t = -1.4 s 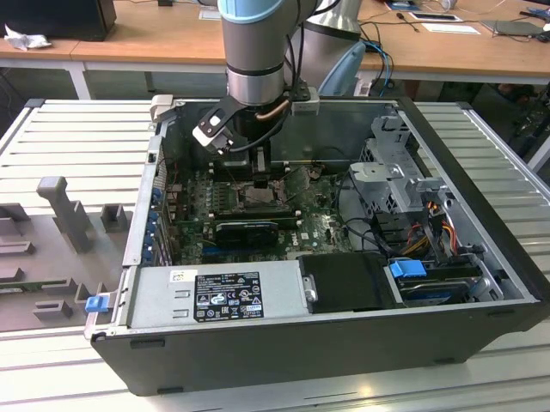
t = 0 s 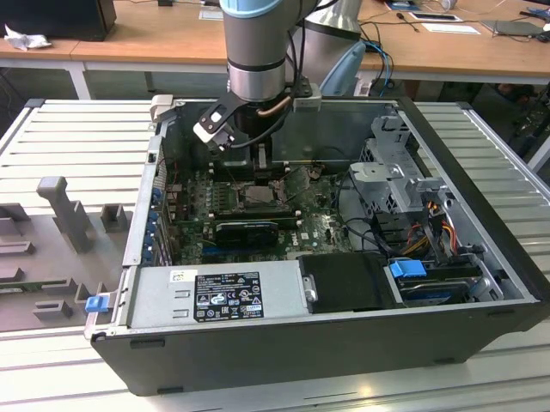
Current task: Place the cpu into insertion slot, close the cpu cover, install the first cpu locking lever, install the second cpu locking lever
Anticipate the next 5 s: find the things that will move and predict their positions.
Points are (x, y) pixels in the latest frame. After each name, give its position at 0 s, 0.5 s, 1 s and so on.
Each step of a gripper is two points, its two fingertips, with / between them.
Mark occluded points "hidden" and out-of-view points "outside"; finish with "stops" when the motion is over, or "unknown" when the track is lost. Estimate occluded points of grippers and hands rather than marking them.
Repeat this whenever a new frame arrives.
gripper: (262, 186)/(262, 185) (262, 185)/(262, 185) (263, 184)/(263, 183) (263, 183)/(263, 182) (264, 179)/(264, 179) (264, 176)/(264, 176) (268, 176)/(268, 176) (270, 174)/(270, 174) (272, 172)/(272, 172) (276, 171)/(275, 170) (282, 170)/(282, 170)

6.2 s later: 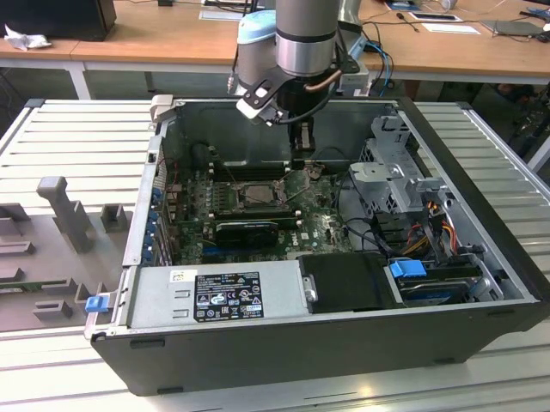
gripper: (297, 170)/(297, 169) (299, 170)/(299, 169) (299, 170)/(299, 169) (301, 170)/(301, 170) (308, 173)/(308, 173) (317, 173)/(317, 173) (320, 175)/(320, 175) (316, 177)/(316, 177) (311, 177)/(311, 177) stops

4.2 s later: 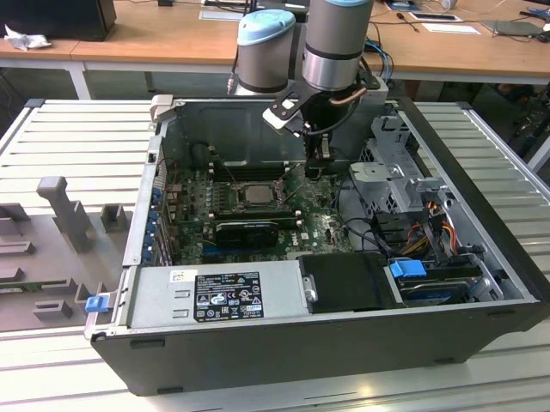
metal CPU socket cover: (292, 181) (291, 181) (290, 180) (289, 180) (289, 179) (288, 179) (287, 179) (285, 178) (284, 178) stops
gripper: (310, 177)/(310, 177) (309, 177)/(309, 177) (308, 177)/(308, 177) (307, 177)/(307, 177) (306, 177)/(306, 177) (305, 178)/(305, 177) (304, 178)/(304, 177) (302, 178)/(302, 177) (298, 178)/(298, 177) (295, 178)/(294, 177) (293, 178)/(293, 177)

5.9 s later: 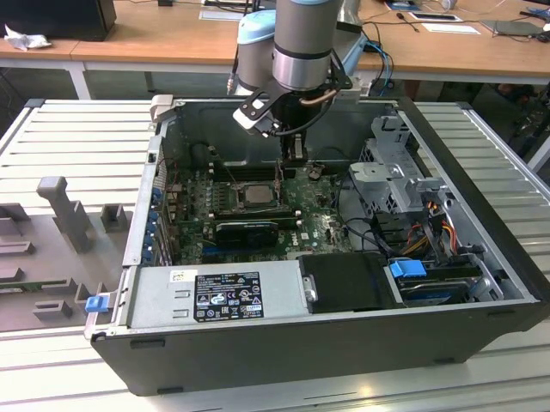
metal CPU socket cover: (278, 178) (267, 188) (260, 194) stops
gripper: (288, 178)/(288, 178) (286, 178)/(286, 178) (283, 179)/(283, 179) (276, 185)/(276, 184) (268, 189)/(268, 188) (263, 189)/(263, 189) (261, 189)/(261, 189) (259, 189)/(259, 189) (259, 188)/(259, 188) (259, 185)/(259, 185) (260, 180)/(260, 180)

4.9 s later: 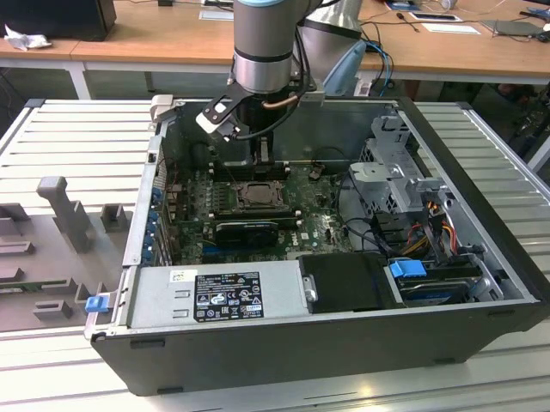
gripper: (260, 181)/(260, 181) (260, 178)/(260, 178) (260, 176)/(260, 175) (260, 173)/(260, 173) (260, 171)/(260, 171) (260, 169)/(260, 169) (260, 168)/(260, 168) (261, 166)/(261, 166) (261, 164)/(261, 164) (261, 159)/(261, 159) (261, 159)/(261, 159)

